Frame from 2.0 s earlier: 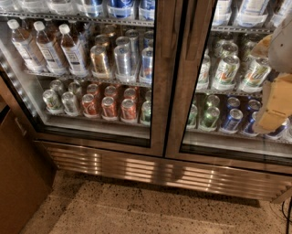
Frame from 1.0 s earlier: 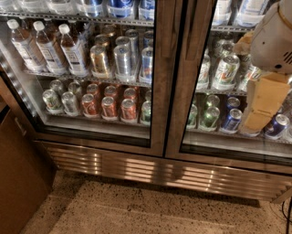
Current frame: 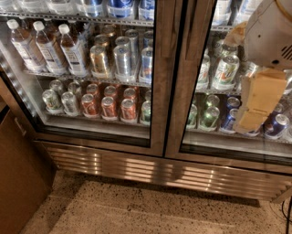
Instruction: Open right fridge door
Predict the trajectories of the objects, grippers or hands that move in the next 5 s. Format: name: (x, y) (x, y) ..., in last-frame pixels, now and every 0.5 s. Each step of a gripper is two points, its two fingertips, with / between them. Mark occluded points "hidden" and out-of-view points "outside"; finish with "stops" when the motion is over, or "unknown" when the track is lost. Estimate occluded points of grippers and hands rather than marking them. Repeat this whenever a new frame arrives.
robot gripper with yellow fingers: (225, 42)/(235, 129) (232, 30)/(242, 124) (235, 23)/(245, 121) (260, 28)/(269, 118) (259, 36)/(275, 120) (254, 36)/(272, 119) (244, 33)/(266, 119) (218, 32)/(244, 124) (206, 38)/(233, 128) (202, 46)/(228, 132) (197, 54)/(223, 136)

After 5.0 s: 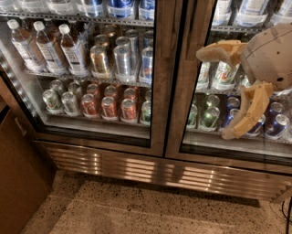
steel-framed glass fridge door: (235, 87) (235, 87) (235, 87) (235, 87) (235, 87) (235, 87) (237, 93) (240, 96) (250, 103) stops
robot gripper with yellow fingers: (197, 54)/(223, 136) (191, 57)/(225, 136) (188, 57)/(225, 134) (194, 54)/(223, 133) (209, 51)/(220, 133) (215, 47)/(221, 130) (217, 46)/(222, 128) (215, 36)/(217, 110) (219, 32)/(216, 101) (218, 32)/(209, 88) (218, 32)/(201, 75)

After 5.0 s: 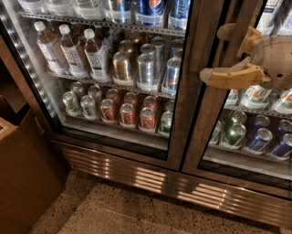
steel-framed glass fridge door: (250, 103) (250, 102) (249, 101) (248, 99) (247, 96) (246, 92) stops
robot gripper with yellow fingers: (218, 32)/(201, 75) (217, 32)/(202, 67) (215, 33)/(202, 60) (214, 33)/(203, 55) (214, 34)/(204, 54) (214, 35)/(205, 54) (214, 35)/(205, 54) (214, 35)/(205, 54) (214, 35)/(204, 54) (214, 37)/(212, 81) (234, 29)/(231, 96)

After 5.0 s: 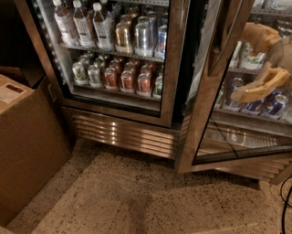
steel-framed glass fridge door: (245, 91) (244, 91) (247, 92) (247, 93) (248, 94) (250, 96) (250, 96) (251, 98) (252, 103) stops
robot gripper with yellow fingers: (234, 29)/(231, 96) (250, 29)/(245, 95) (260, 31)/(250, 96) (250, 53)/(241, 116) (241, 80)/(235, 138) (240, 93)/(235, 153) (237, 101)/(232, 161) (232, 117)/(229, 177) (227, 140)/(229, 204) (227, 140)/(220, 185) (226, 141)/(218, 166)

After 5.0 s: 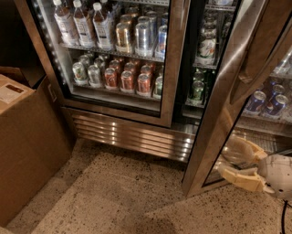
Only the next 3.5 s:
steel-framed glass fridge door: (252, 103) (249, 98) (252, 103) (259, 113) (269, 120) (274, 119) (276, 112) (278, 99)
robot gripper with yellow fingers: (226, 141)/(218, 166) (221, 157)/(218, 167) (219, 163)/(218, 167) (218, 163)/(217, 166) (219, 162)/(218, 166) (218, 162)/(217, 166) (217, 162)/(216, 166) (218, 152)/(216, 178)

